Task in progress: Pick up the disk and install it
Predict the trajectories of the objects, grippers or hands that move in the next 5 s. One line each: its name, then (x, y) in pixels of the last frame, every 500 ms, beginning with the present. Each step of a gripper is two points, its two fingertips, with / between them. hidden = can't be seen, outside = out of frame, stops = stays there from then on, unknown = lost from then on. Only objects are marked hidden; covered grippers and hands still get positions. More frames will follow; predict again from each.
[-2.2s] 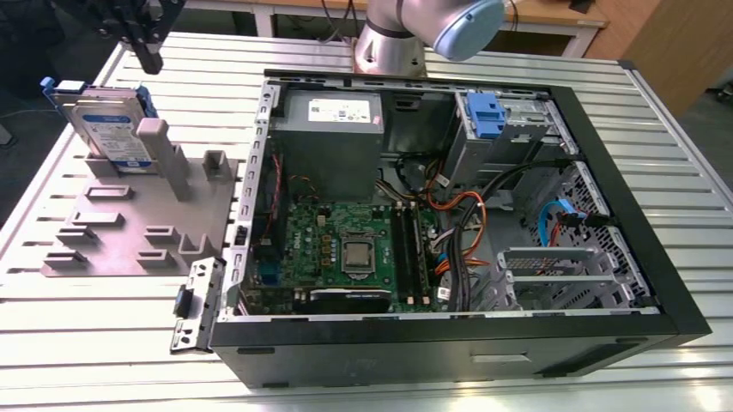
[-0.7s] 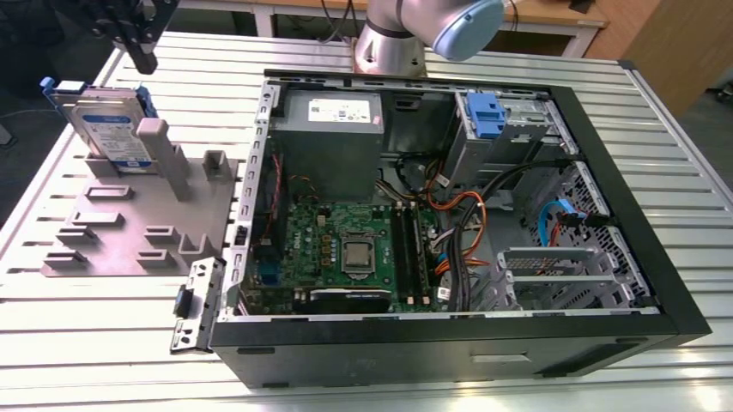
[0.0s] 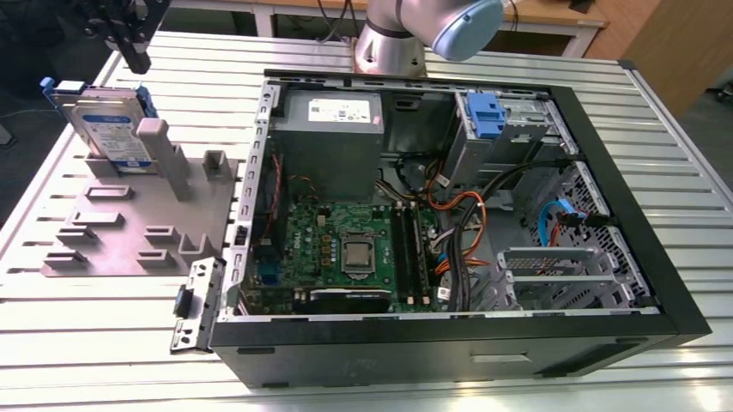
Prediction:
gripper: (149, 71)/(148, 71) (149, 71)/(148, 71) (149, 71)/(148, 71) (147, 71)/(146, 71) (140, 71)/(140, 71) (136, 70)/(136, 70) (136, 70)/(135, 70) (134, 70)/(133, 70) (130, 70)/(129, 70) stops

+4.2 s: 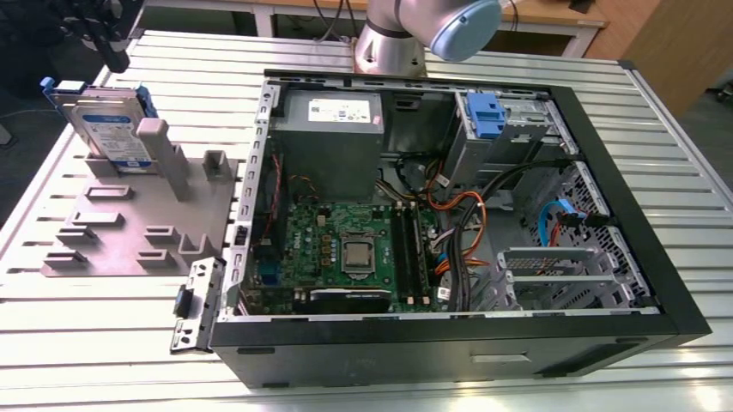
gripper: (128, 70)/(127, 70) (126, 70)/(125, 70) (125, 70)/(125, 70) (125, 70)/(125, 70) (124, 69)/(123, 69) (114, 68)/(113, 68) (107, 68)/(106, 68) (105, 68)/(105, 68) (104, 68)/(103, 68) (101, 67)/(100, 67) (95, 67)/(95, 67)

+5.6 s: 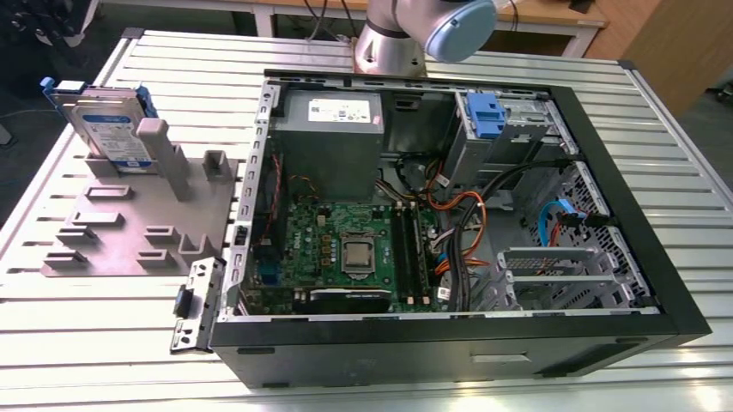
gripper: (85, 65)/(85, 65) (73, 63)/(73, 63) (65, 62)/(65, 62) (62, 64)/(62, 63) (64, 69)/(63, 69) stops

